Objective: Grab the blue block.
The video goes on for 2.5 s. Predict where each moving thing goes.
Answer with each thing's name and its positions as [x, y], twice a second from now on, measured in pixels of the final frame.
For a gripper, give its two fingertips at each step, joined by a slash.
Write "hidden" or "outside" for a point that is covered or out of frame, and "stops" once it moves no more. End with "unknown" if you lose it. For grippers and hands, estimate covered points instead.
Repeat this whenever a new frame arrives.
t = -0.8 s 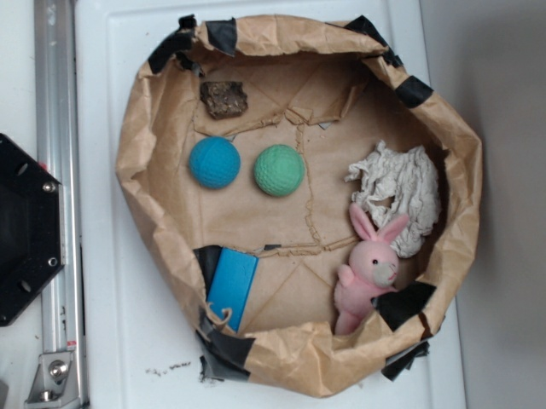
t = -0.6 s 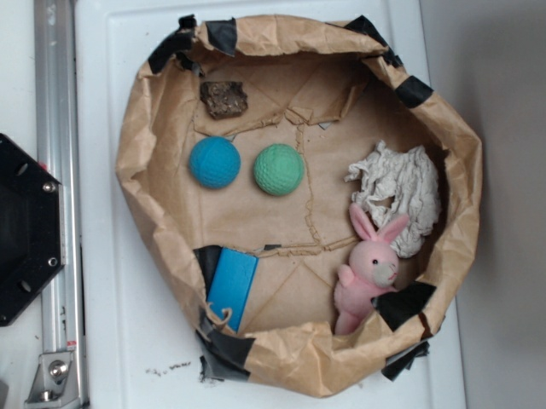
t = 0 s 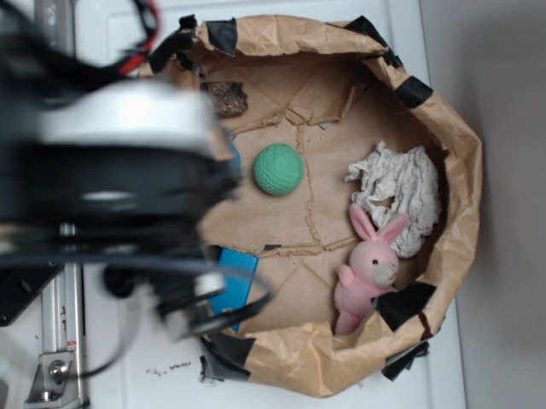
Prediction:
black robot gripper: [90, 209]/[135, 260] [229, 178]/[274, 229] [217, 228]/[259, 273] [204, 254]/[247, 293] [211, 262]/[257, 291] [211, 267]/[249, 289]

